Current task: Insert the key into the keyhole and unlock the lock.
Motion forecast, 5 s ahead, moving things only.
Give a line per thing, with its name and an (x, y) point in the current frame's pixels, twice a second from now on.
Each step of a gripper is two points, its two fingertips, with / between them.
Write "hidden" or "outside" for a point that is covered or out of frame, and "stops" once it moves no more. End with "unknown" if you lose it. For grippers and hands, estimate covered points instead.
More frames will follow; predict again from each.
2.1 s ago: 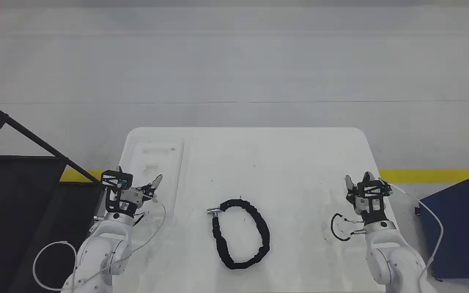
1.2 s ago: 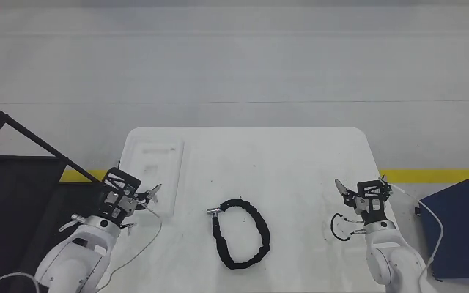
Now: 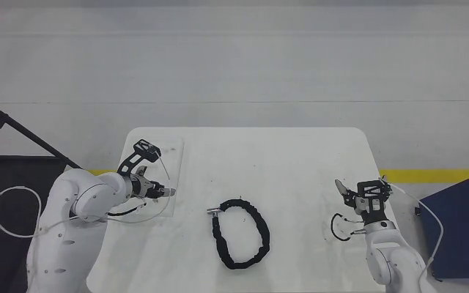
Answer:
robot's left gripper: (143, 173)/(177, 193) (147, 181)/(181, 196) (147, 193)/(182, 203) (139, 198)/(174, 206) (151, 199)/(166, 202) (152, 200)/(165, 202) (153, 200)/(162, 202) (153, 200)/(160, 201) (155, 200)/(157, 201) (154, 200)/(154, 200) (149, 198)/(149, 198)

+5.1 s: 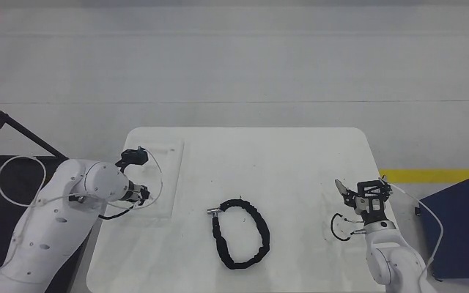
small metal key: (150, 197) (160, 195) (176, 200) (187, 191) (185, 182) stops
robot's left gripper: (148, 197)/(148, 197) (157, 193)/(157, 193) (171, 206)/(171, 207) (183, 192)/(183, 192) (182, 184)/(182, 184) stops
robot's right gripper: (334, 181)/(381, 175) (334, 181)/(381, 175) (334, 181)/(381, 175) (334, 181)/(381, 175) (334, 181)/(381, 175) (315, 166)/(366, 148) (254, 185)/(284, 153) (249, 194)/(272, 163) (242, 200)/(268, 162) (210, 229)/(212, 181) (214, 218)/(215, 176)

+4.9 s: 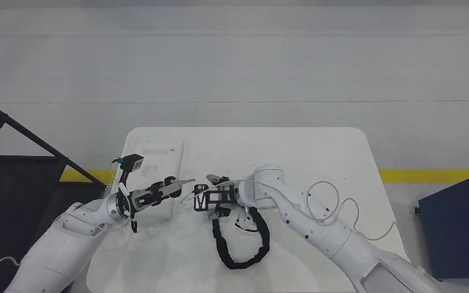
robot's right gripper: (211, 220)/(212, 177) (223, 219)/(225, 181) (228, 213)/(228, 190) (224, 203)/(224, 202) (220, 205)/(220, 204) (221, 207)/(221, 206) (227, 206)/(227, 206) (215, 207)/(215, 206) (227, 211)/(227, 209) (230, 237)/(228, 193) (232, 237)/(227, 193)

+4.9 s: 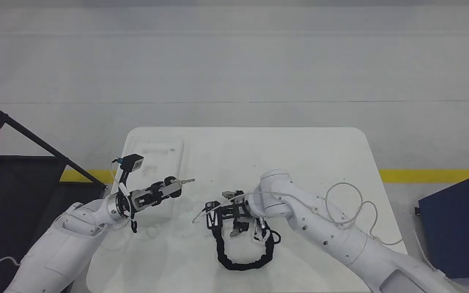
black chain lock with silver cylinder: (243, 237) (243, 237) (243, 237) (243, 237) (242, 239) (239, 235) (240, 236) (241, 237) (240, 235) (238, 229) (237, 226)
robot's right gripper: (234, 237)/(229, 193) (232, 230)/(229, 200) (231, 222)/(229, 202) (230, 218)/(228, 206) (227, 211)/(227, 210) (219, 207)/(219, 206) (235, 203)/(235, 202) (236, 215)/(236, 214) (237, 208)/(237, 207) (236, 204)/(236, 203) (233, 207)/(233, 206)

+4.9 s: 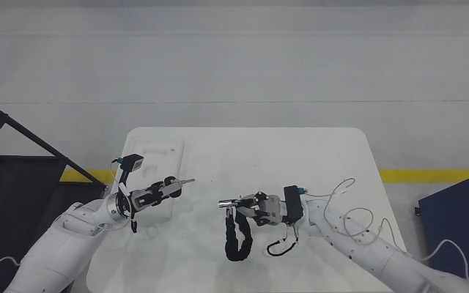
small metal key: (185, 182) (185, 182) (185, 182) (185, 182) (190, 185) (200, 188) (210, 192) (212, 198) stops
black chain lock with silver cylinder: (237, 228) (234, 218) (246, 204) (239, 214) stops
robot's left gripper: (182, 184)/(182, 184) (182, 184)/(182, 184) (182, 184)/(182, 184) (182, 184)/(182, 184) (182, 184)/(182, 184) (205, 198)/(205, 198) (206, 194)/(206, 194) (207, 200)/(207, 200) stops
robot's right gripper: (236, 205)/(236, 204) (237, 195)/(237, 194) (249, 185)/(249, 184) (241, 192)/(241, 192) stops

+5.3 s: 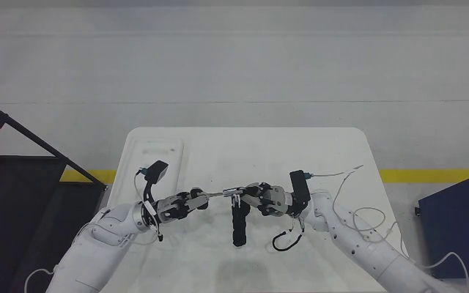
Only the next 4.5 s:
small metal key: (213, 195) (215, 194) (215, 195) (216, 196) (216, 197) (212, 194) (205, 194) (204, 205) (207, 211) (208, 212)
black chain lock with silver cylinder: (239, 214) (239, 214) (240, 213) (241, 213) (240, 213) (238, 213) (239, 218) (239, 226) stops
robot's left gripper: (209, 197)/(208, 197) (210, 196)/(210, 196) (211, 197)/(211, 198) (211, 199)/(211, 199) (216, 201)/(216, 202) (215, 199)/(215, 199) (205, 201)/(205, 201) (201, 210)/(201, 211) (205, 216)/(205, 216) (207, 218)/(207, 219)
robot's right gripper: (240, 193)/(240, 193) (240, 193)/(240, 193) (240, 193)/(240, 193) (240, 193)/(240, 193) (240, 193)/(240, 193) (240, 193)/(240, 193) (237, 201)/(237, 200) (238, 208)/(238, 207) (236, 209)/(236, 208) (235, 209)/(234, 208)

